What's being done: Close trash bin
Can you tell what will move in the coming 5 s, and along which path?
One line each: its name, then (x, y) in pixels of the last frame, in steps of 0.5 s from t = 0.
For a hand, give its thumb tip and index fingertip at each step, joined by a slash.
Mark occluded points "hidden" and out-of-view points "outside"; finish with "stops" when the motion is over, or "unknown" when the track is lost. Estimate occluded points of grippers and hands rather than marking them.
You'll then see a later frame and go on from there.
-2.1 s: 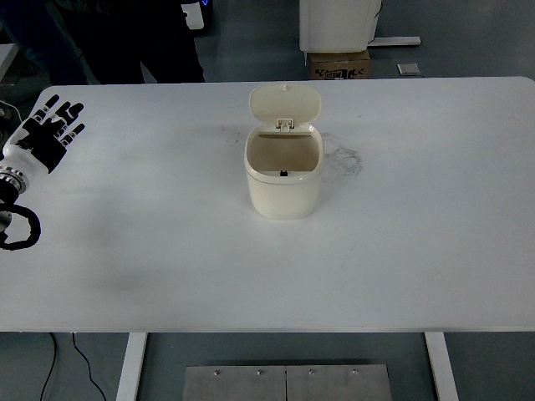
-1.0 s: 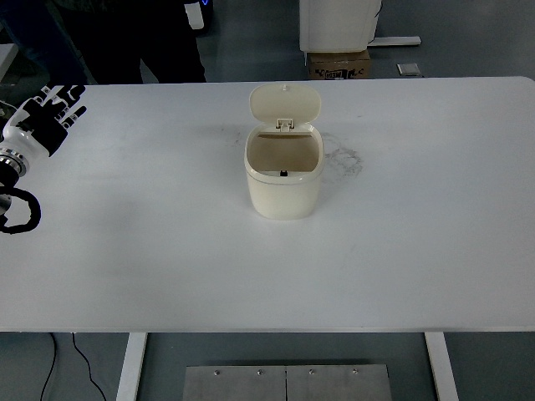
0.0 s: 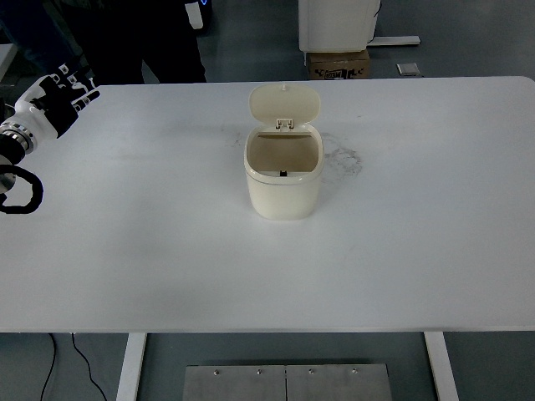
cream lidded trash bin: (284, 155) (284, 155) (284, 155) (284, 155) (284, 155) (284, 155) (284, 158) (284, 169) stops
black and white robot hand: (99, 79)/(78, 57) (155, 79)/(139, 46) (183, 78)/(175, 41) (213, 84)/(213, 38) (236, 100)/(246, 43) (259, 116)/(273, 56) (266, 133)/(285, 76) (269, 155)/(293, 101) (272, 180)/(299, 128) (271, 193)/(298, 143) (272, 196)/(299, 146)

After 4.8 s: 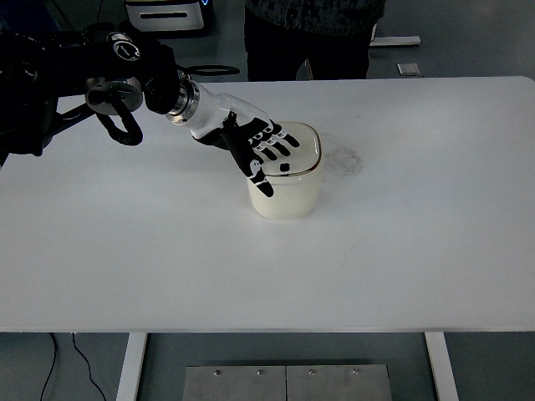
black and white robot hand: (271, 195)/(298, 145) (274, 198)/(300, 148) (274, 198)/(300, 149) (263, 202)/(292, 152) (269, 189)/(297, 138) (261, 126)/(269, 79) (226, 60)/(215, 25) (153, 35)/(131, 16) (88, 68)/(71, 64) (54, 91)/(42, 94) (48, 97)/(36, 100)

